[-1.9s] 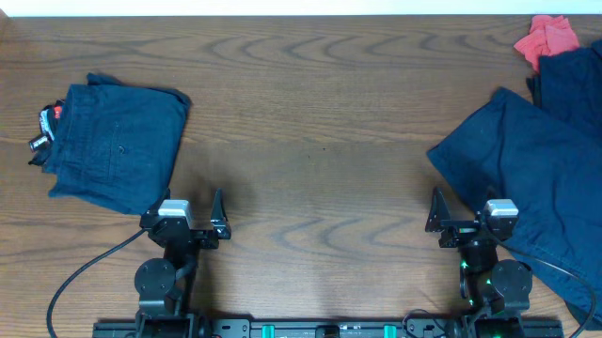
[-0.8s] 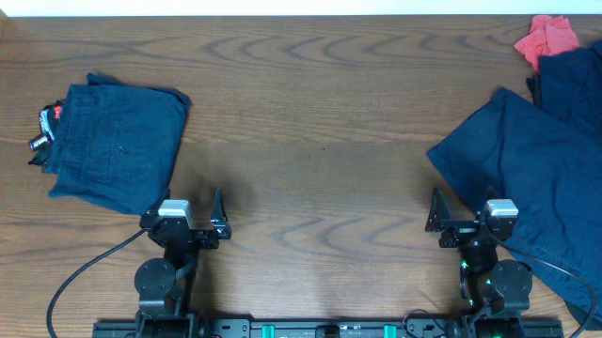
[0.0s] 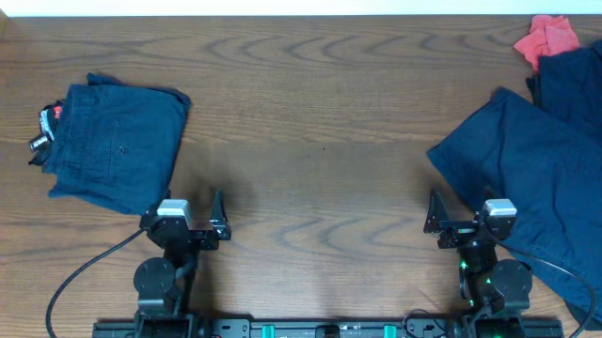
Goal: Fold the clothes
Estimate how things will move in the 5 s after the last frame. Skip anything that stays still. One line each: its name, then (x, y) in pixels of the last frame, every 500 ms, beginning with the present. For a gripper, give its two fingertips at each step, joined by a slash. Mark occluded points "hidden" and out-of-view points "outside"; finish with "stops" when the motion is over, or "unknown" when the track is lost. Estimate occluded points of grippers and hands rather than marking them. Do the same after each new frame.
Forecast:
navy blue shorts: (544, 169) (544, 169) (544, 169) (544, 169) (547, 169) (461, 154) (438, 154) (438, 154) (437, 151) (371, 126) (353, 119)
coral red cloth: (547, 41) (547, 41) (547, 41) (547, 41) (547, 41) (533, 42) stops
robot's left gripper: (171, 191)/(219, 192) (171, 188)/(219, 185) (182, 196)/(227, 190) (183, 197)/(227, 190) (183, 197)/(227, 190) (183, 194)/(227, 187) (208, 184)/(248, 177) (290, 184)/(327, 179) (340, 172)/(344, 172) (236, 87)/(262, 75) (267, 200)/(304, 186)
robot's right gripper: (435, 189)/(484, 189) (444, 174)/(495, 179) (434, 162)/(480, 166) (452, 164)/(465, 165) (462, 160)/(462, 160) (329, 131)/(349, 117) (431, 143)/(481, 151) (492, 165)/(543, 188) (491, 166)/(542, 190) (490, 166)/(541, 190) (491, 177)/(519, 189)

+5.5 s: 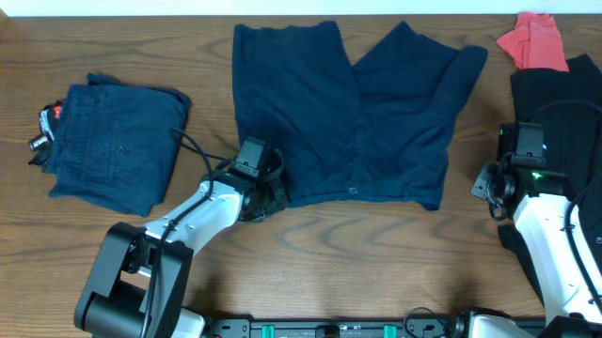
navy blue shorts: (352, 117) (317, 115) (312, 116) (311, 116) (311, 116) (311, 116) (311, 116) (311, 116) (309, 127) (310, 137) (333, 151)
robot's left gripper: (278, 202)/(280, 201) (202, 144)/(210, 138) (262, 203)/(290, 191) (301, 223)/(331, 218) (308, 224)/(345, 219) (314, 234)/(315, 234) (296, 232)/(314, 230) (322, 222)/(331, 221) (295, 242)/(296, 242) (265, 252)/(266, 252) (273, 263)/(274, 263)
robot's right gripper: (493, 186)/(512, 194) (505, 189)/(531, 204) (481, 198)/(512, 213) (523, 198)/(550, 224) (538, 173)/(564, 207) (460, 148)/(486, 169) (422, 142)/(454, 158) (426, 136)/(458, 153) (416, 143)/(446, 161) (440, 167)/(440, 167) (486, 191)/(486, 191)

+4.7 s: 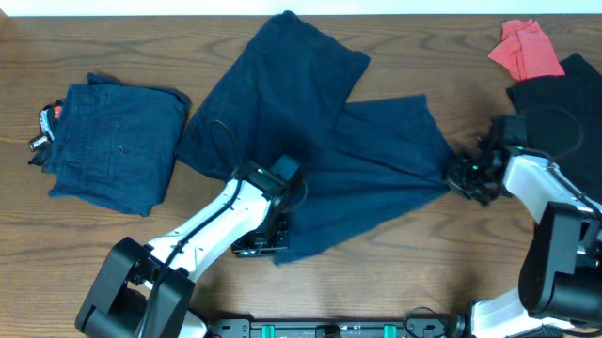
navy blue shorts: (311, 141) (348, 158) (351, 159) (352, 160) (352, 140) (346, 136) (344, 136) (344, 138) (343, 141) (342, 145) (334, 154)
robot's left gripper: (260, 258)/(261, 258) (279, 268)/(280, 268) (312, 268)/(346, 266) (321, 285)/(345, 272) (298, 230)/(299, 229) (259, 243)/(283, 224) (260, 246)/(284, 224) (266, 234)/(283, 215) (274, 229)/(275, 229) (276, 245)/(277, 244) (262, 269)/(263, 268)
robot's right gripper: (455, 187)/(455, 187) (507, 187)/(507, 187) (508, 193)/(508, 193) (508, 194)/(508, 194) (495, 197)/(495, 197) (489, 197)/(502, 208) (507, 206)/(525, 220) (502, 213)/(521, 228) (484, 215)/(509, 237) (473, 211)/(495, 233) (473, 225)/(473, 225)

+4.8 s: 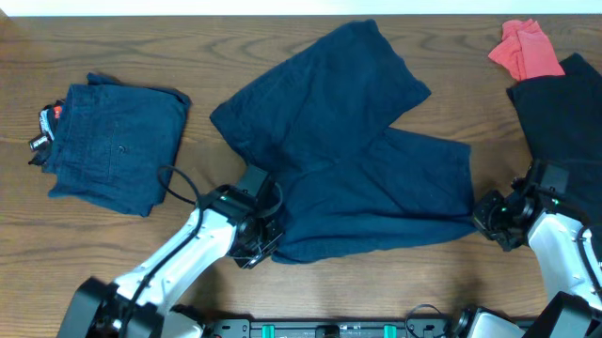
navy blue shorts: (340, 150) (326, 160) (332, 124) (315, 119) (307, 116) (307, 116) (326, 132) (350, 163) (346, 175) (345, 176) (341, 190)
robot's left gripper: (272, 252)/(272, 251) (265, 260)/(266, 259) (219, 161)/(220, 160) (197, 115)/(198, 114) (178, 103)/(212, 81) (204, 139)/(234, 124) (222, 170)/(248, 159) (244, 211)/(283, 205) (224, 226)/(264, 210) (237, 215)/(253, 206) (241, 216)/(242, 216)
robot's right gripper: (474, 220)/(474, 220) (504, 152)/(504, 152) (448, 42)/(448, 42) (383, 38)/(387, 39) (368, 48)/(407, 54) (371, 93)/(383, 94) (399, 129)/(401, 129) (446, 153)/(453, 155) (447, 129)/(477, 135) (437, 134)/(463, 138) (381, 132)/(381, 132)

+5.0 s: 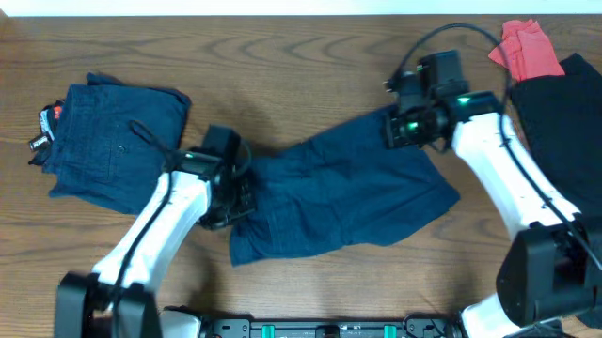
navy blue shorts: (341, 190) (329, 189) (315, 178) (325, 168) (333, 162) (338, 163) (340, 163) (343, 162) (379, 135) (396, 136) (366, 175)
robot's left gripper: (241, 216)/(242, 216) (240, 190)/(241, 189) (240, 173)/(241, 172) (244, 162)/(246, 162) (324, 141)/(325, 141) (342, 143)/(366, 135) (271, 111)/(295, 101) (270, 116)/(294, 108) (282, 179)/(283, 179) (296, 96)/(317, 94) (296, 90)/(319, 88)
robot's right gripper: (381, 132)/(381, 132) (289, 190)/(289, 190) (296, 176)/(304, 173) (375, 167)/(384, 165) (366, 171)/(374, 169) (367, 173)/(376, 172) (382, 131)/(402, 130) (342, 202)/(356, 200) (388, 170)/(412, 171) (405, 165)/(431, 164) (361, 221)/(382, 208)

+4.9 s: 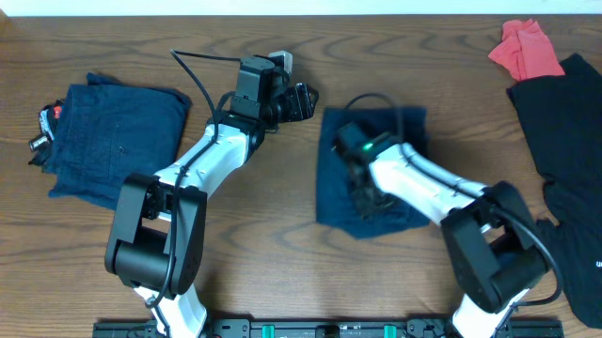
navy blue shorts: (371, 171) (350, 192) (351, 190) (348, 187) (346, 183) (346, 183) (354, 187) (271, 131) (157, 104) (109, 121) (106, 125)
robot's left gripper: (296, 94)/(318, 92) (300, 97)/(322, 98) (302, 150)/(307, 151) (289, 209)/(290, 208) (258, 174)/(298, 164) (279, 156)/(316, 157) (327, 170)/(331, 171) (267, 106)/(268, 106) (98, 96)/(98, 95) (43, 147)/(57, 122) (44, 147)/(61, 109)
robot's right gripper: (367, 212)/(390, 200) (346, 233)/(368, 219) (362, 213)/(386, 202) (387, 154)/(418, 150) (392, 133)/(427, 129) (399, 140)/(436, 136) (400, 145)/(437, 140) (403, 149)/(439, 144) (404, 150)/(440, 145) stops

